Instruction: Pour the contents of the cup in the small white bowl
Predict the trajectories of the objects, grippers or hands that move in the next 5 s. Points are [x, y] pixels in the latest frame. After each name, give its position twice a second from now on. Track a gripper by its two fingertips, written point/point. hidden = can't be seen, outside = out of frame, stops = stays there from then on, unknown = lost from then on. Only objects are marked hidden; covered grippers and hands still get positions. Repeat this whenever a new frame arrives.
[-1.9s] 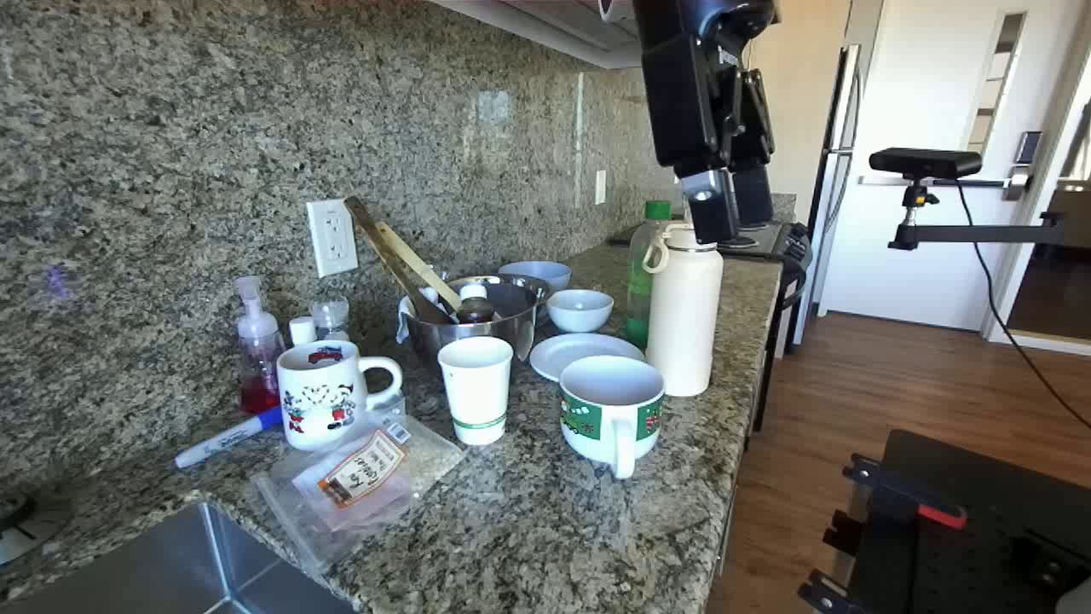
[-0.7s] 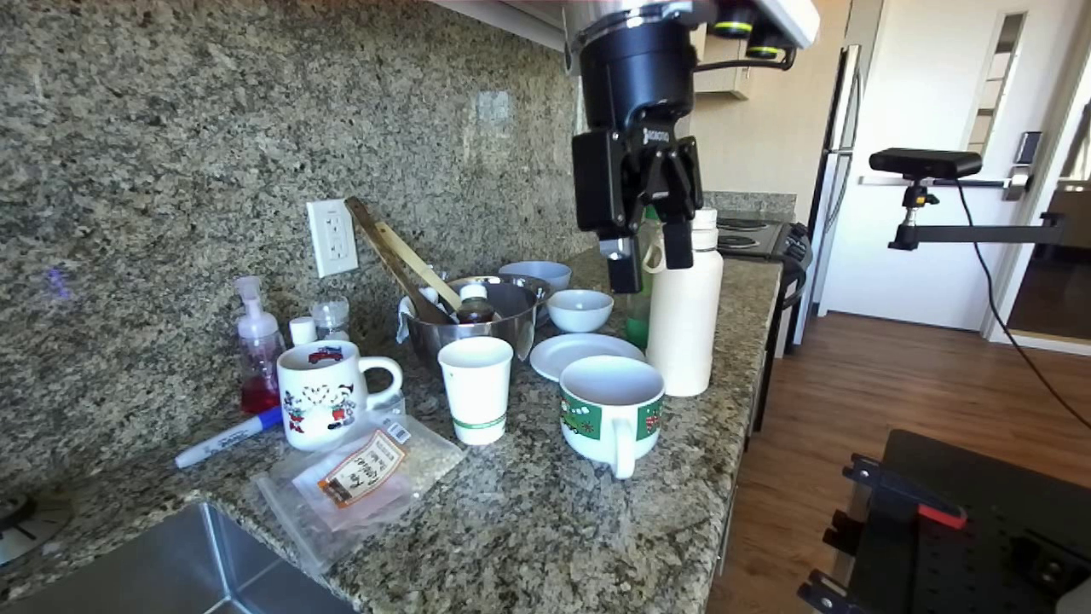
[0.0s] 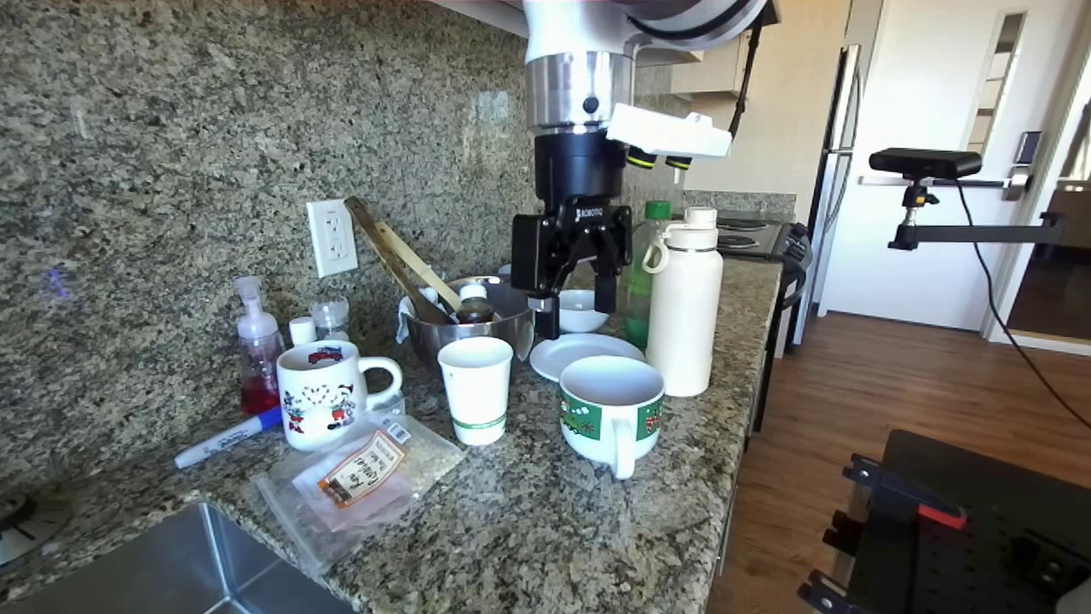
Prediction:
gripper: [601, 311]/[550, 334] [568, 311]/[517, 335] [541, 310]/[487, 327] [522, 316]/[468, 330] [513, 320]/[458, 333] [511, 329]/[453, 342] [517, 345]/[455, 359] [534, 352]/[472, 367] [537, 352]/[480, 366] [522, 362]/[499, 368] [509, 363]/[507, 364]

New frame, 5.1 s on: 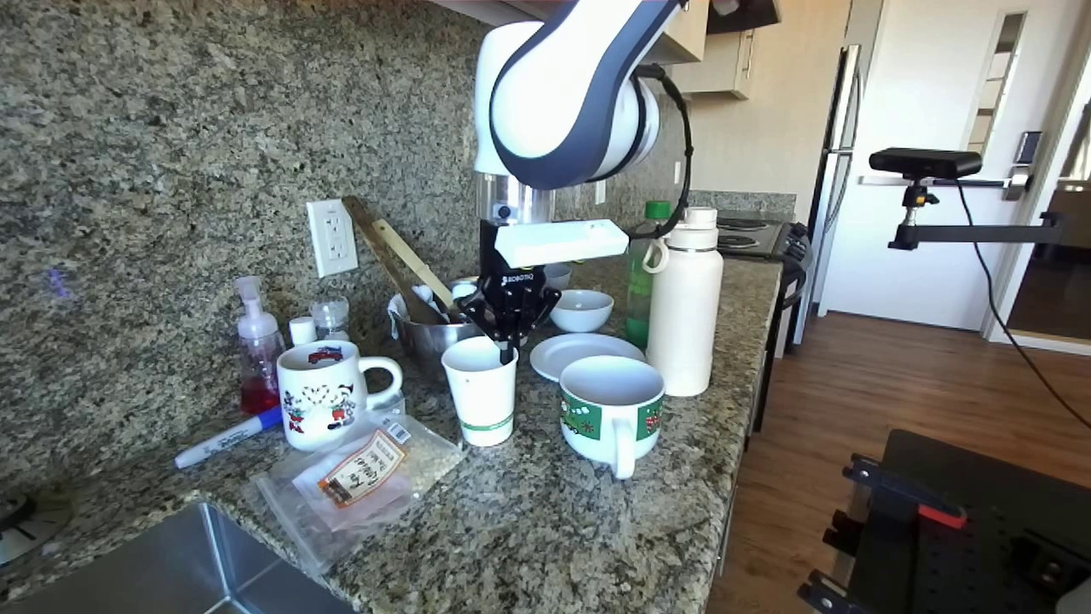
white paper cup with green stripe: [482, 391] [465, 352] [465, 313] [489, 273] [513, 233] [524, 220] [530, 217] [537, 215] [550, 208] [575, 208] [586, 222]
gripper: [508, 362]/[506, 363] [489, 335]/[487, 335] [488, 271]/[486, 271] [523, 216]/[521, 216] [547, 202]/[545, 201] [546, 200]/[544, 200] [549, 207]/[548, 207] [562, 199]/[560, 199] [574, 191]/[572, 191] [596, 193]/[594, 193] [607, 207]/[606, 207]

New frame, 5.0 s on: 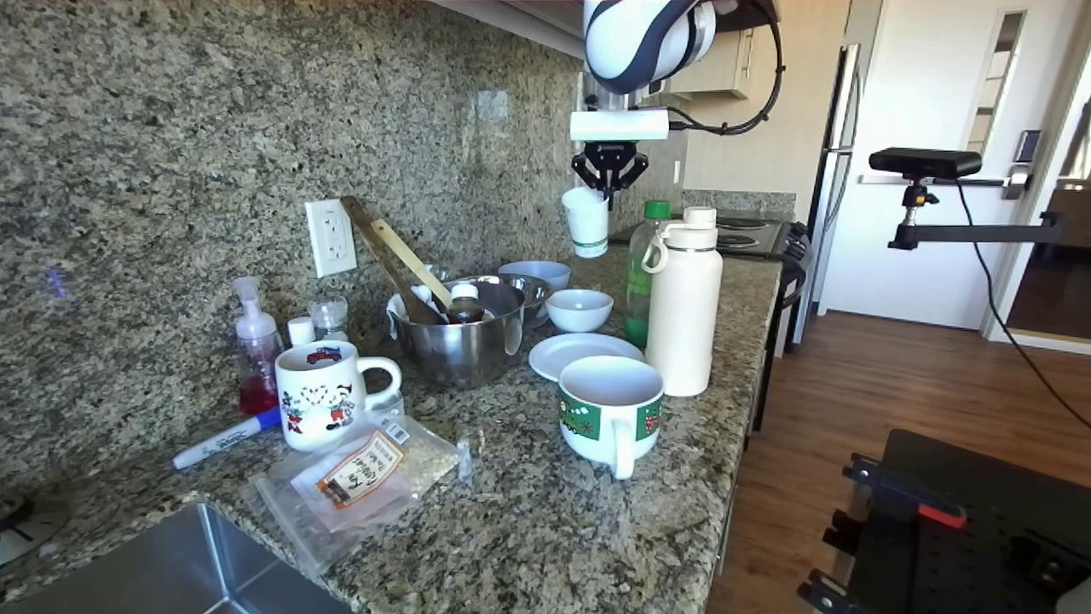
white paper cup with green stripe: [586, 222] [594, 242] [604, 256] [612, 256] [615, 249] [615, 246] [614, 243] [607, 237] [608, 230] stops
gripper: [607, 207]/[606, 207] [612, 227]/[611, 228] [620, 238]/[619, 238] [628, 237]/[627, 237] [627, 232]/[626, 233] [625, 228]/[624, 229] [621, 225]/[620, 226] [613, 218]/[612, 219] [613, 211]/[613, 212] stops

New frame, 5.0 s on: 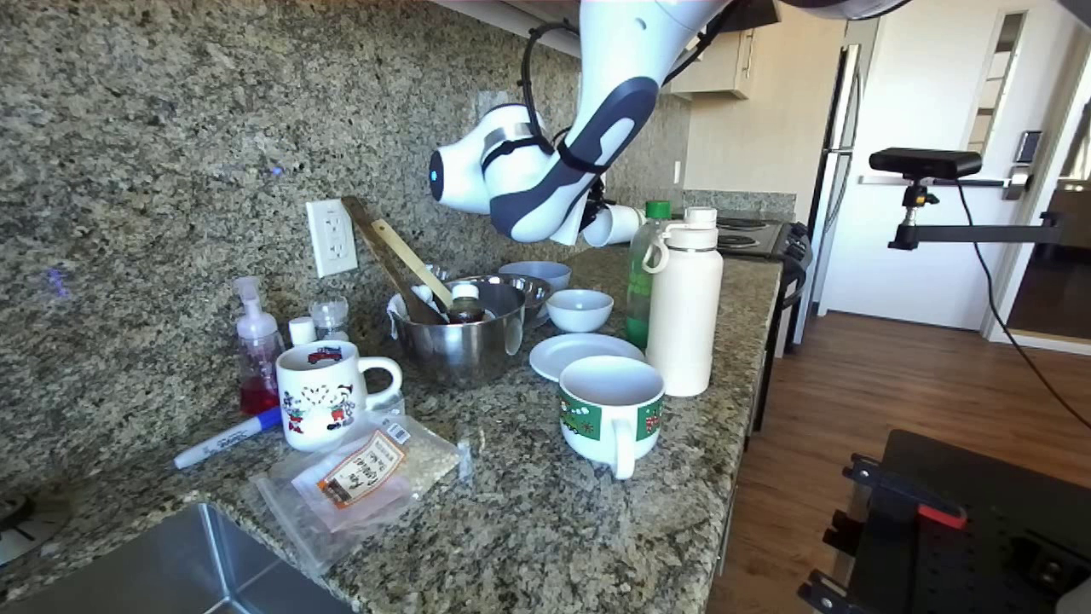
white paper cup with green stripe: [610, 223] [612, 221] [614, 217] [614, 208] [614, 199] [612, 197] [612, 204] [610, 225] [597, 232] [560, 232] [523, 225]
gripper: [610, 205]/[609, 206] [604, 203]/[604, 204] [602, 199]/[602, 201] [599, 191]/[599, 192] [597, 180]/[597, 181] [596, 175]/[596, 177] [599, 185]/[599, 186] [613, 208]/[613, 209] [600, 212]/[599, 213] [568, 213]/[567, 214] [540, 210]/[539, 210]

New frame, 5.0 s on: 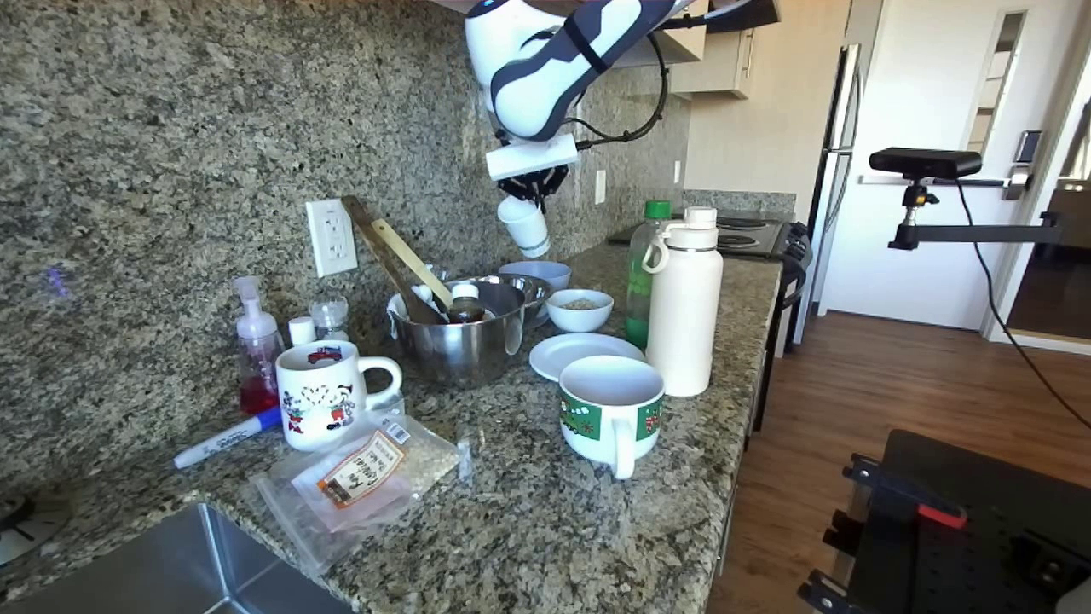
white paper cup with green stripe: [523, 225] [499, 226] [494, 232] [474, 235] [449, 245] [438, 266] [442, 278] [437, 270] [438, 289] [447, 323] [455, 357]
gripper: [540, 210]/[539, 210] [519, 214]/[518, 214] [518, 221]/[516, 221] [500, 223]/[498, 222] [467, 225]/[466, 224] [453, 244]/[452, 244] [474, 263]/[472, 263] [465, 256]/[464, 256] [448, 236]/[447, 235] [450, 274]/[448, 273] [478, 331]/[477, 330]

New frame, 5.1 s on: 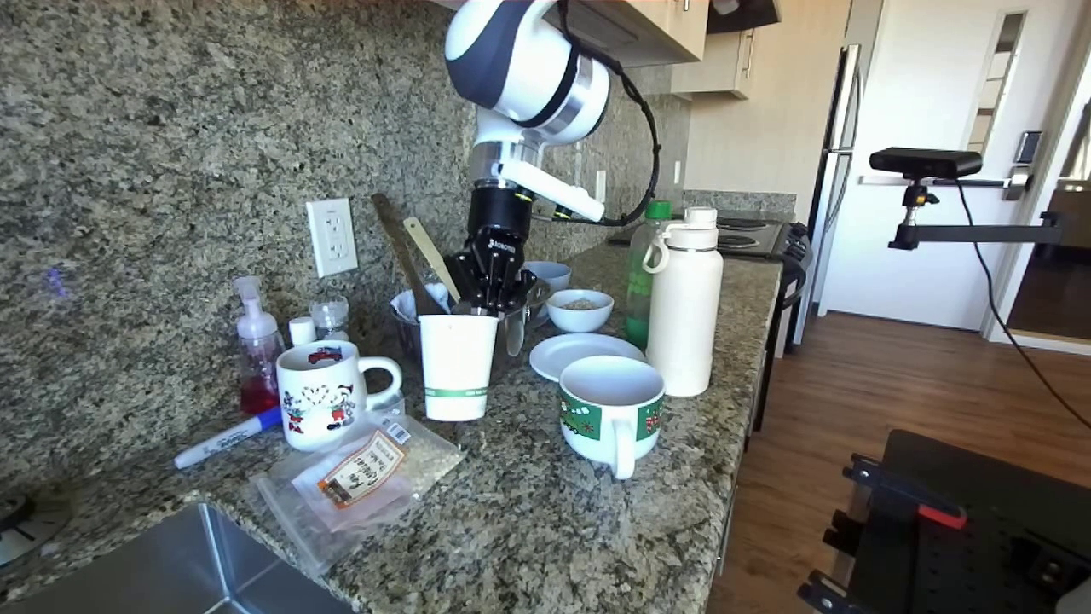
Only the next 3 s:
white paper cup with green stripe: [457, 367] [473, 399] stops
gripper: [484, 341]/[482, 341] [499, 368]/[498, 368] [491, 366]/[489, 367] [505, 365]/[493, 368] [525, 354]/[478, 365] [531, 289]/[472, 287] [570, 245]/[516, 238]

